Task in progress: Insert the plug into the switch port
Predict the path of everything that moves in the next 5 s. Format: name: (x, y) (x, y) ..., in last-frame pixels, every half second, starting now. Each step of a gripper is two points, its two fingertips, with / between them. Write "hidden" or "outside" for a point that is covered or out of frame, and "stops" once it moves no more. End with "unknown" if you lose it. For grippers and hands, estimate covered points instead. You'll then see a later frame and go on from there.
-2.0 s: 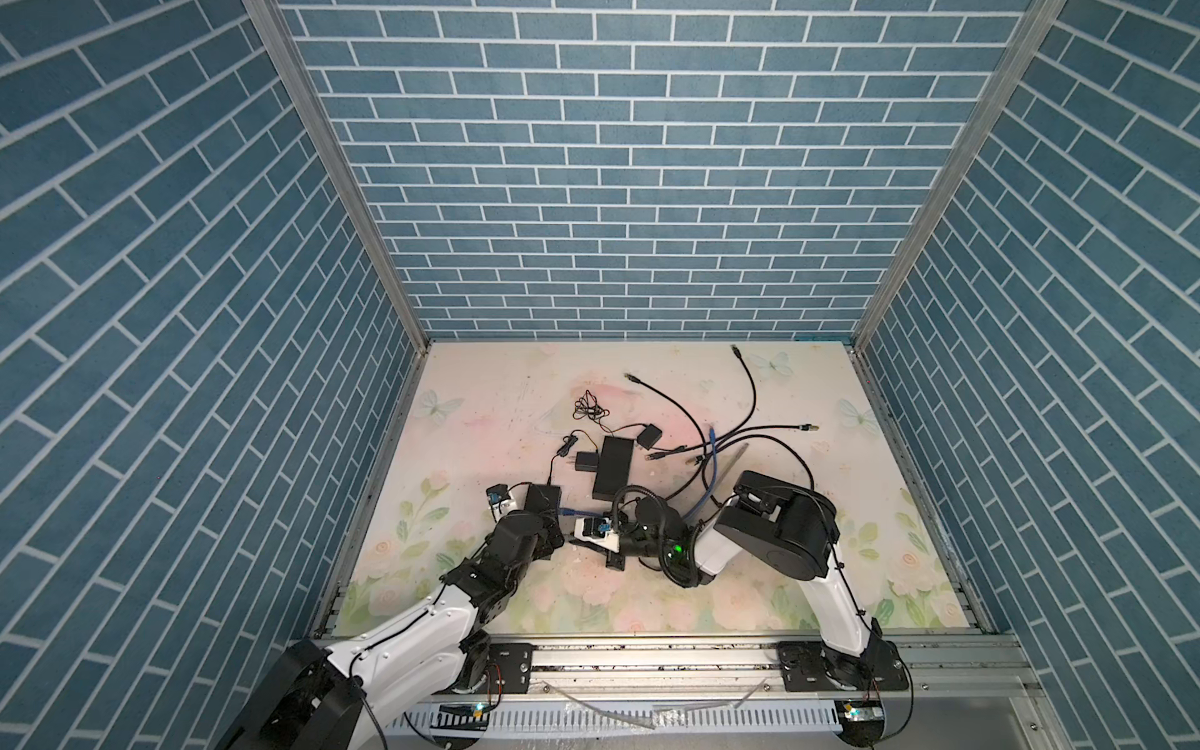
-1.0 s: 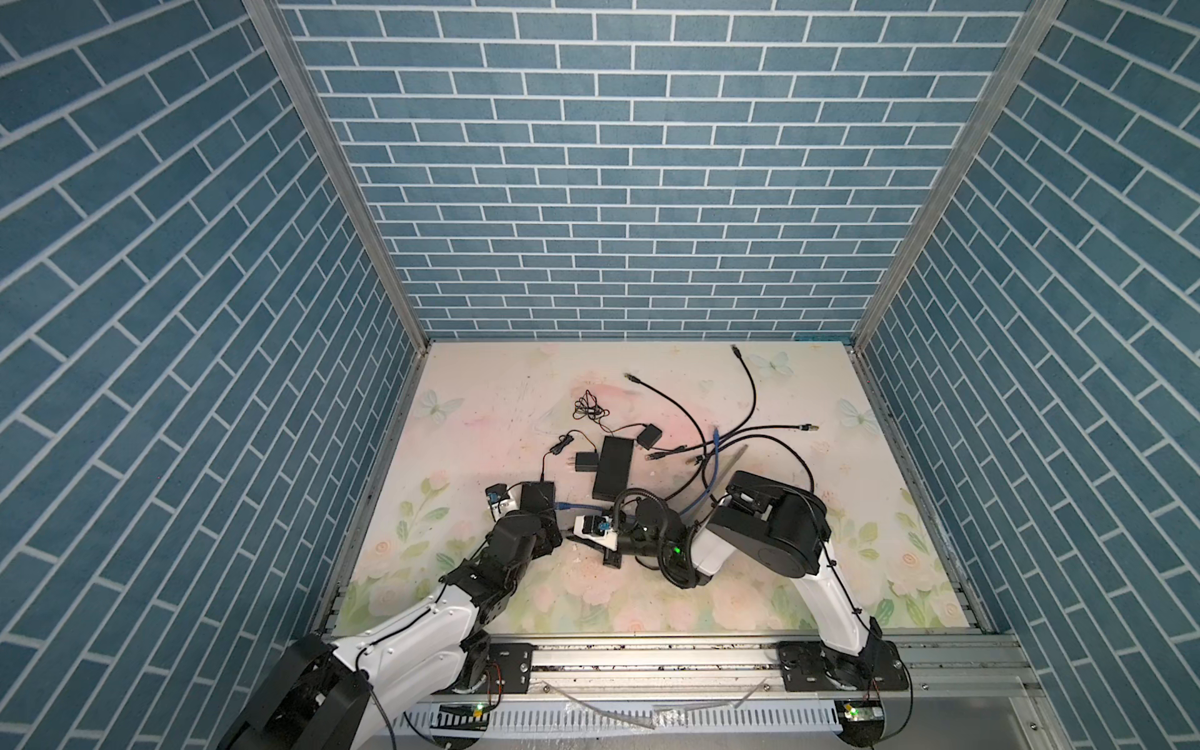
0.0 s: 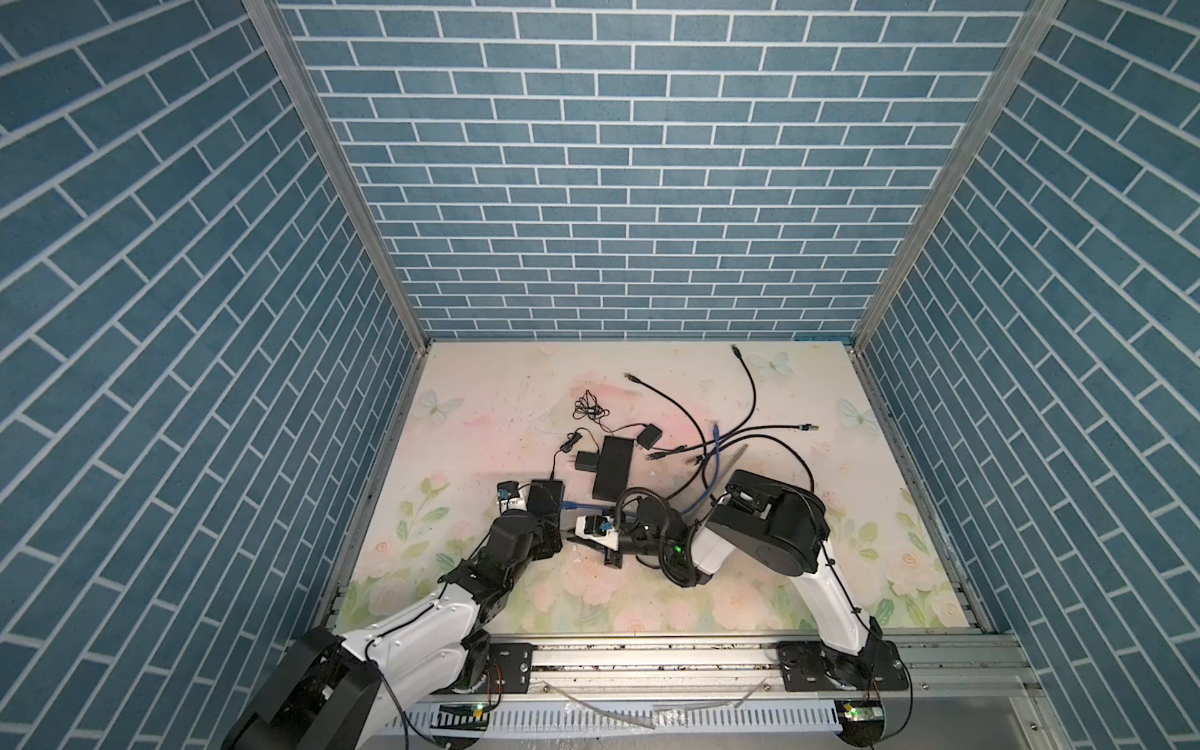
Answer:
small black network switch: (544, 512) (539, 514) (536, 512) (534, 501) (529, 493) stops
robot's left gripper: (528, 524)/(560, 518) (523, 528)/(555, 521) (518, 527)/(556, 519) (498, 514)/(544, 500) (482, 506)/(528, 486) (490, 487)/(537, 471) (512, 478)/(556, 470) (532, 454)/(574, 449) (543, 450)/(584, 446) stops
robot's right gripper: (568, 539)/(568, 535) (560, 541)/(561, 537) (562, 542)/(563, 538) (560, 525)/(561, 521) (549, 512)/(553, 499) (574, 446)/(583, 427) (639, 439)/(650, 425) (653, 445)/(662, 434) (656, 439)/(667, 429) (650, 444)/(660, 435) (652, 450)/(659, 444)

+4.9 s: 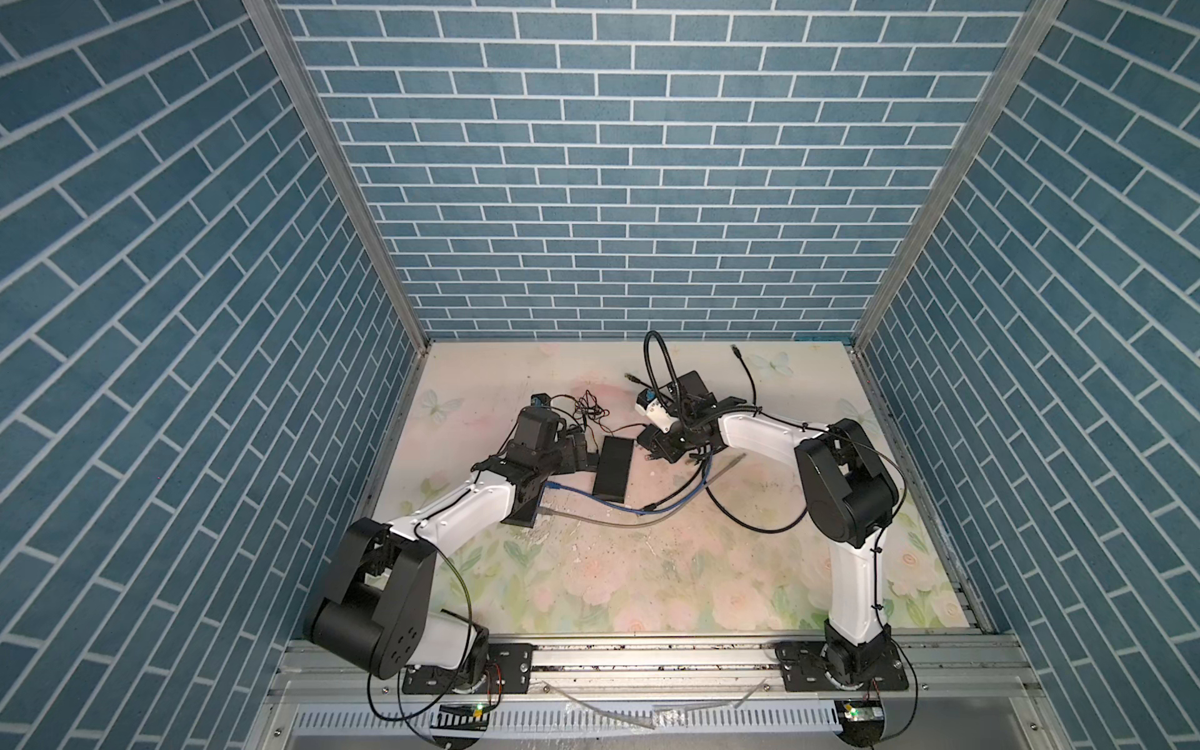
robot's left gripper: (544, 448)/(585, 444) (544, 449)/(585, 445) (546, 448)/(586, 444) (564, 437)/(599, 432) (596, 419)/(626, 411) (615, 411)/(635, 404) (624, 411)/(625, 410) (622, 409)/(623, 409) (621, 408)/(623, 408) (619, 416)/(620, 416) (616, 418)/(618, 418)
robot's right gripper: (652, 450)/(659, 442) (652, 448)/(653, 447) (645, 435)/(646, 435) (638, 409)/(638, 409) (636, 424)/(636, 424) (627, 425)/(627, 425) (624, 426)/(624, 426) (627, 439)/(634, 433) (633, 456)/(641, 448) stops

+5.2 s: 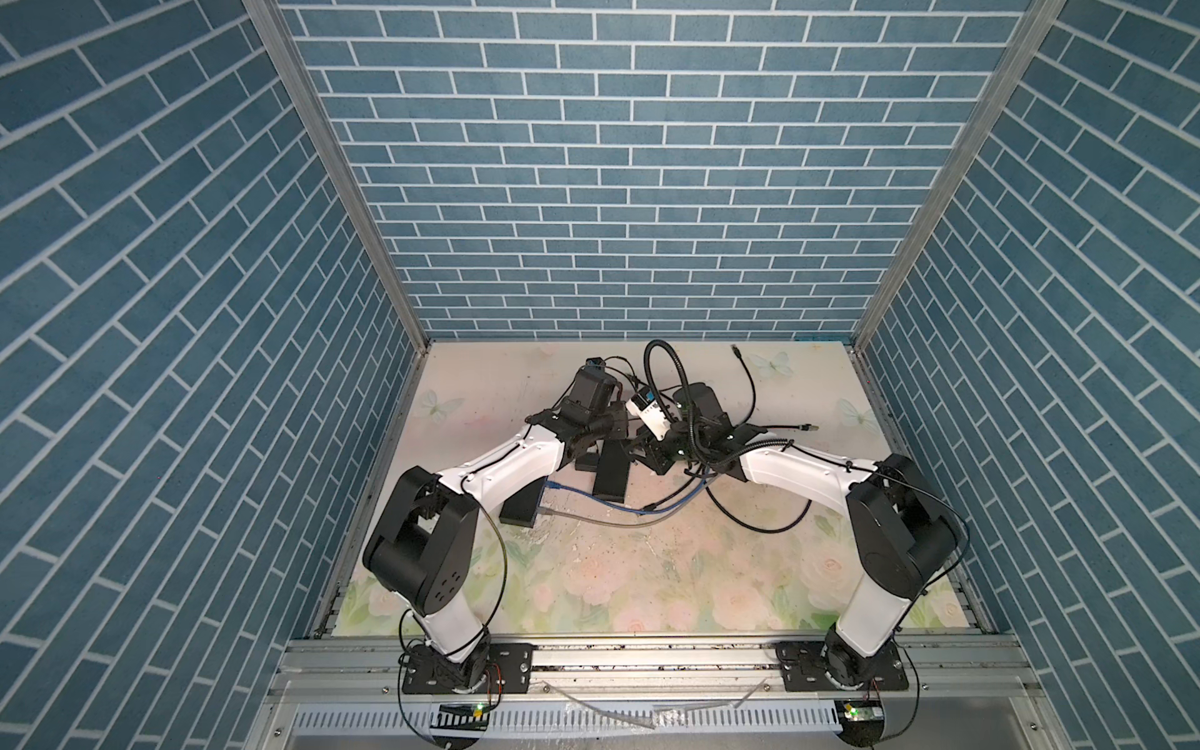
robot's left gripper: (617, 415)/(619, 414) (623, 416)/(624, 416) (623, 415)/(625, 415) (610, 416)/(633, 413) (590, 418)/(615, 419) (607, 438)/(629, 445) (623, 431)/(633, 435) (629, 433)/(632, 434) (629, 437)/(632, 438) stops
robot's right gripper: (625, 451)/(631, 446) (626, 453)/(630, 449) (628, 453)/(629, 452) (624, 447)/(624, 446) (629, 427)/(629, 426) (625, 421)/(625, 421) (623, 420)/(623, 420) (622, 418)/(623, 418) (623, 431)/(629, 428) stops

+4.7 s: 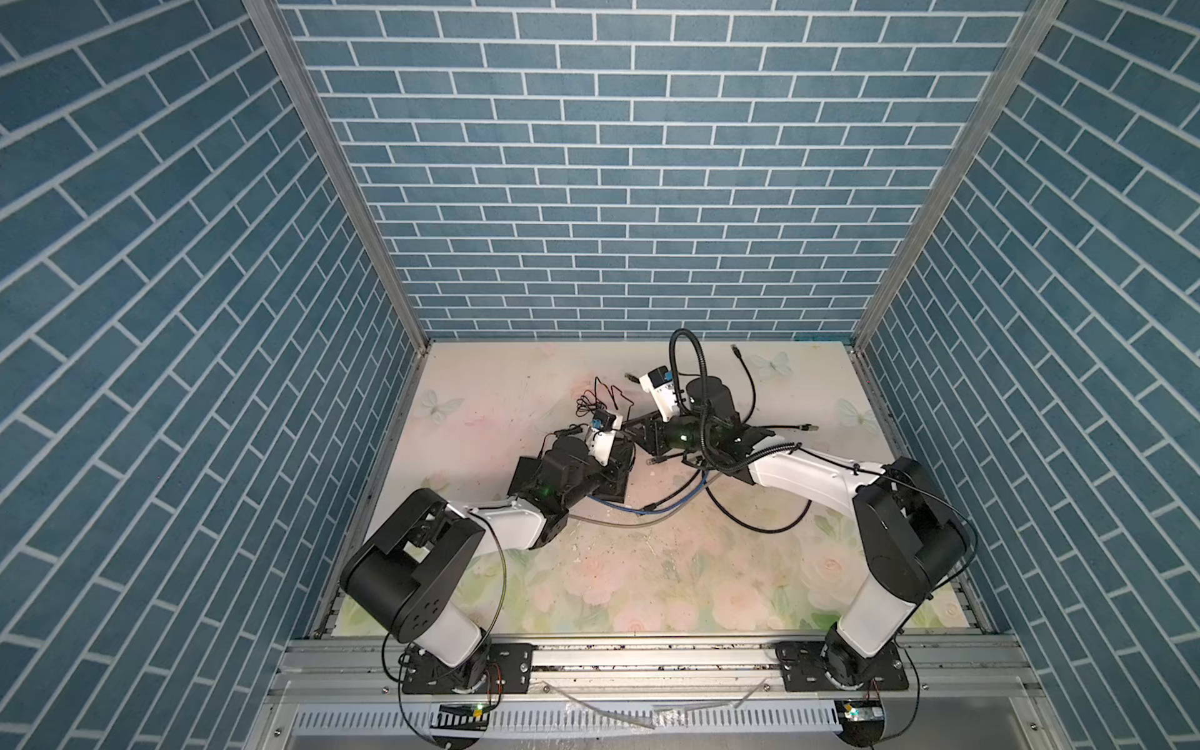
robot's left gripper: (628, 444)/(631, 446) (628, 444)/(631, 446) (616, 440)/(637, 450) (597, 441)/(637, 454) (587, 459)/(628, 465) (589, 472)/(629, 475) (593, 464)/(630, 468) (596, 460)/(625, 465) (592, 457)/(622, 462) stops
robot's right gripper: (621, 428)/(626, 426) (622, 433)/(625, 431) (623, 432)/(624, 431) (650, 408)/(651, 408) (669, 408)/(670, 408) (670, 413)/(671, 413) (673, 415)/(675, 415) (677, 416)/(678, 416) (675, 410)/(676, 410) (665, 401)/(666, 400) (650, 397)/(651, 396)

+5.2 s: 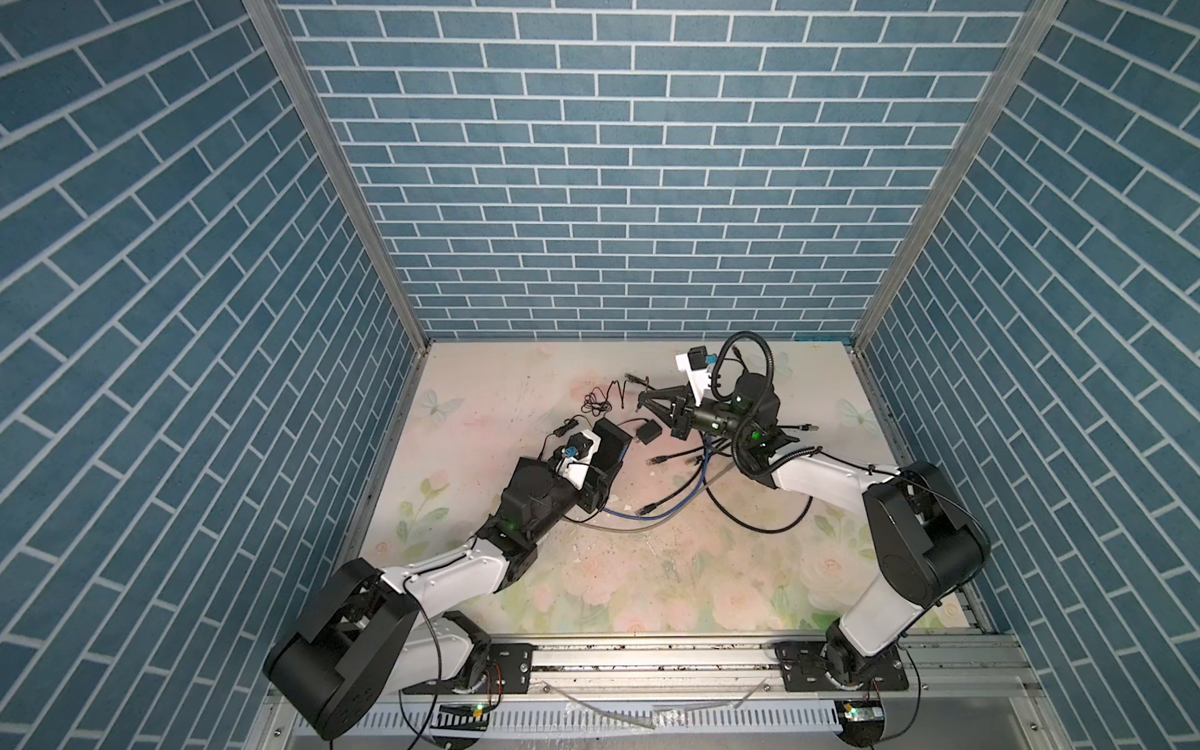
black network switch with blue ports: (604, 463) (610, 467) (612, 469) (611, 469) (611, 469) (611, 469) (610, 465) (608, 457) (606, 447) (603, 439) (597, 453)
robot's left gripper: (594, 443)/(621, 463) (606, 445)/(630, 471) (607, 450)/(630, 476) (605, 445)/(629, 471) (608, 447)/(631, 474) (607, 447)/(631, 473) (607, 443)/(632, 468) (605, 434)/(630, 459) (606, 416)/(631, 440) (600, 413)/(625, 436) (596, 413)/(622, 436)
robot's right gripper: (640, 396)/(640, 396) (634, 415)/(634, 414) (641, 411)/(641, 410) (635, 432)/(635, 431) (634, 432)/(635, 431) (633, 432)/(634, 431) (630, 429)/(630, 428) (626, 422)/(627, 421) (627, 405)/(627, 404) (620, 402)/(620, 401) (616, 401)/(617, 400)

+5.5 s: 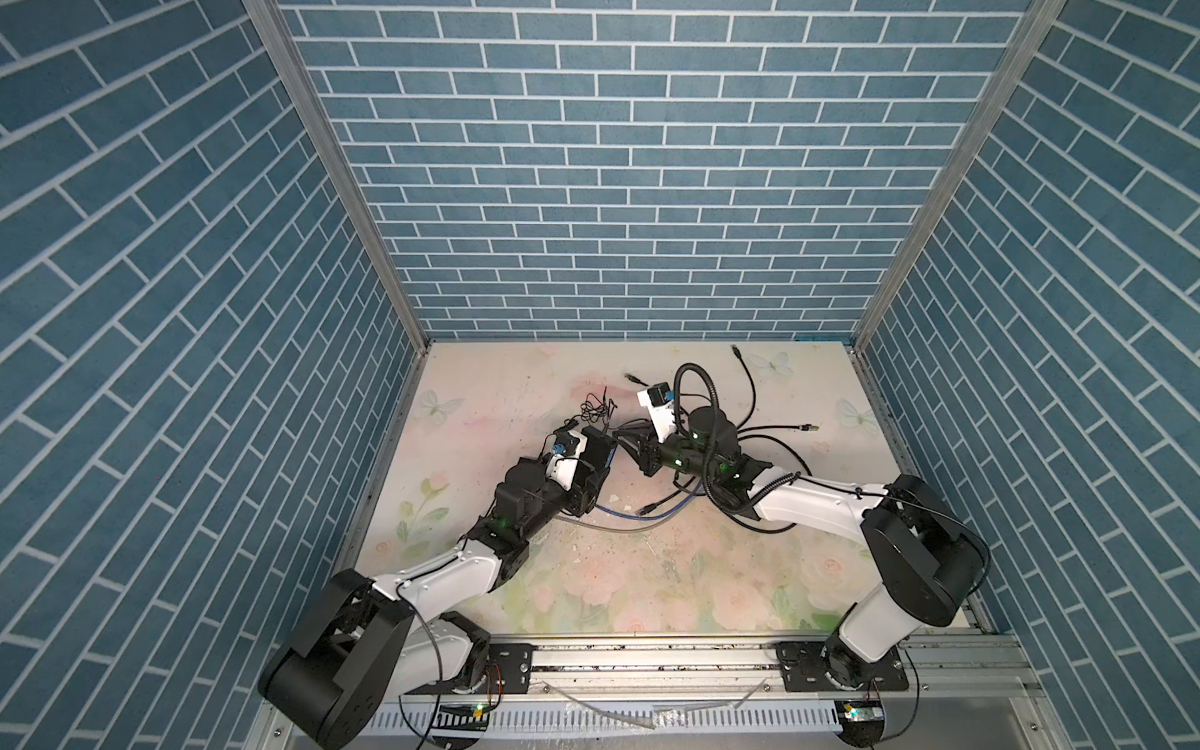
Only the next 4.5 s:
black network switch with blue ports: (591, 469) (590, 459) (597, 474) (603, 485) stops
robot's left gripper: (581, 452)/(608, 468) (572, 443)/(602, 452) (591, 468)/(619, 476) (594, 476)/(622, 483) (593, 475)/(628, 484) (599, 446)/(640, 458) (582, 451)/(624, 460) (577, 446)/(620, 455) (573, 440)/(616, 458) (584, 437)/(621, 469)
robot's right gripper: (616, 433)/(621, 429) (651, 425)/(664, 420) (680, 430)/(694, 423) (683, 433)/(696, 424) (684, 425)/(696, 414) (681, 462)/(684, 447) (673, 474)/(672, 459) (669, 464)/(668, 453) (669, 457)/(669, 456) (674, 437)/(674, 436)

